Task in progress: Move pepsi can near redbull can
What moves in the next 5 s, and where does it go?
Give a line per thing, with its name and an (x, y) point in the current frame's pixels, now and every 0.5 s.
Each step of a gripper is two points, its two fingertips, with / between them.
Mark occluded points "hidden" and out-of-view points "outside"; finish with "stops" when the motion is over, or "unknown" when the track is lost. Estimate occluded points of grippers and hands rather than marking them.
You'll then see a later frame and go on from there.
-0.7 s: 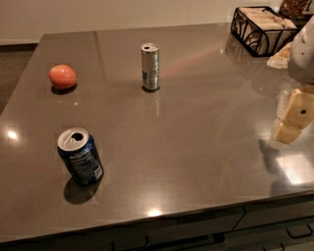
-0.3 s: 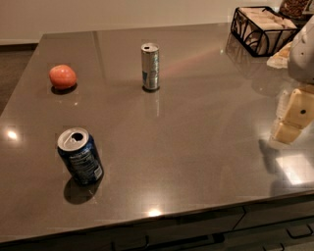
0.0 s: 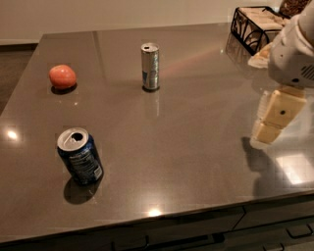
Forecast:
blue pepsi can: (80, 156) (80, 156) (80, 156) (80, 156) (80, 156) (80, 156) (80, 156) (90, 143) (100, 130) (113, 117) (132, 101)
robot gripper: (257, 145)/(250, 62) (218, 149)/(211, 68) (180, 160)/(172, 79) (141, 177)/(137, 93) (102, 195)/(106, 106) (78, 197)/(86, 113) (64, 191)/(73, 119) (73, 168)/(81, 111) (82, 144)/(90, 103) (95, 123)/(102, 93) (115, 105)/(123, 80)

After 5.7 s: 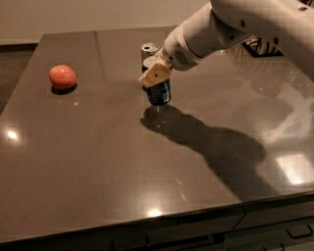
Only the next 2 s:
blue pepsi can: (157, 81) (164, 80) (168, 79) (170, 82) (172, 85)
robot gripper: (142, 81)/(150, 63) (150, 80)/(158, 62) (155, 77)/(162, 62) (152, 84)/(165, 60) (150, 91)/(167, 58)

